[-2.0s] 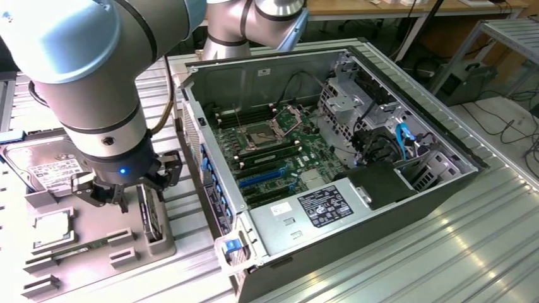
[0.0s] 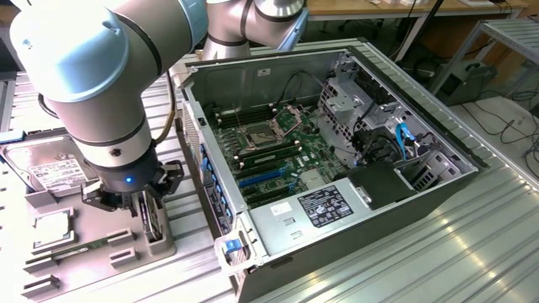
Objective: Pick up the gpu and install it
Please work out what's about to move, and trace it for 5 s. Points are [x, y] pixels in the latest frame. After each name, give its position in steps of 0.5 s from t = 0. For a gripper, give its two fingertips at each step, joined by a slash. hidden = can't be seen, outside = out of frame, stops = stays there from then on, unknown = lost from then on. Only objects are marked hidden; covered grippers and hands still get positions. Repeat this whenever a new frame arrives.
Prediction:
graphics card: [151, 214] [151, 214] [151, 214] [151, 214] [151, 214] [151, 214] [150, 213] [149, 210] [148, 208] [146, 205] [144, 200]
gripper: [161, 205]/[134, 213] [159, 206]/[137, 212] [158, 206]/[140, 212] [155, 207]/[144, 211] [155, 207]/[144, 211] [155, 207]/[144, 211] [155, 207]/[144, 210] [154, 204]/[143, 207] [153, 200]/[141, 204] [152, 197]/[140, 200] [150, 192]/[138, 196]

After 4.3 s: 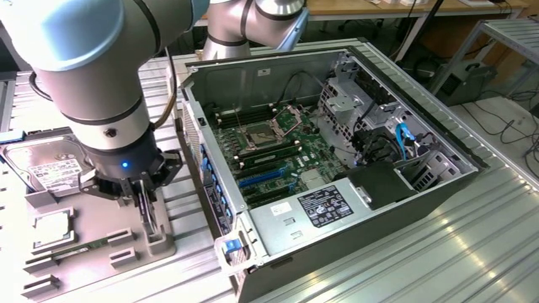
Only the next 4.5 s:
graphics card: [147, 206] [145, 202] [143, 198] [141, 193] [139, 188] [137, 183] [135, 179] [133, 173] [131, 166] [130, 162]
gripper: [152, 198]/[141, 202] [151, 194]/[139, 198] [150, 190]/[137, 193] [148, 185]/[135, 189] [147, 181]/[134, 184] [145, 176]/[132, 180] [144, 172]/[130, 175] [142, 167]/[128, 170] [140, 161]/[126, 165] [138, 156]/[124, 159]

